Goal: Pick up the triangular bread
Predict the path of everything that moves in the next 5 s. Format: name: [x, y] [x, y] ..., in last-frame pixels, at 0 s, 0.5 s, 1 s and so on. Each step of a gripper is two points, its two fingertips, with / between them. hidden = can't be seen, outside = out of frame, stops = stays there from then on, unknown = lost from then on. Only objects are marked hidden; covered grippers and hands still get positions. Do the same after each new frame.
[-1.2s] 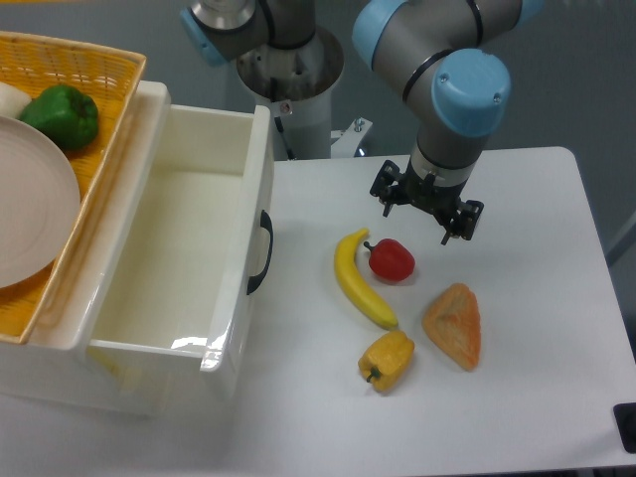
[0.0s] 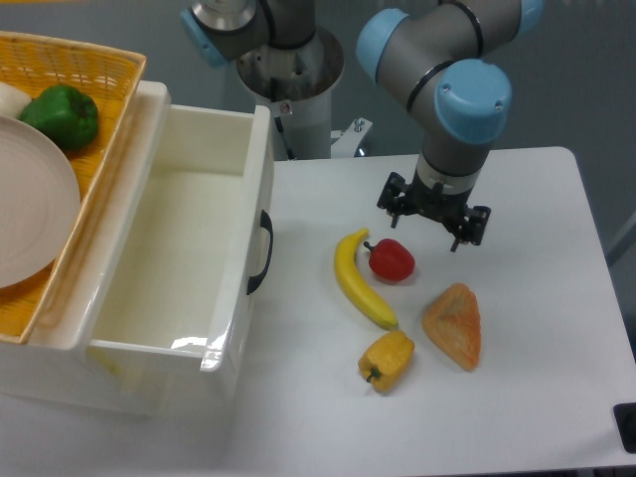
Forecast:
triangular bread: [454, 325] [454, 325] [454, 325] [454, 325] [454, 325] [454, 325] [454, 325] [456, 328] [458, 331] [462, 319] [467, 289]
gripper: [444, 248]/[390, 228] [479, 255]/[424, 240] [476, 280]/[423, 269] [474, 295]/[424, 285] [486, 306]/[434, 297] [481, 320]/[430, 310] [480, 328]/[428, 317] [478, 328]/[429, 318] [464, 327]/[440, 322] [465, 323]/[465, 323] [464, 280]/[464, 280]

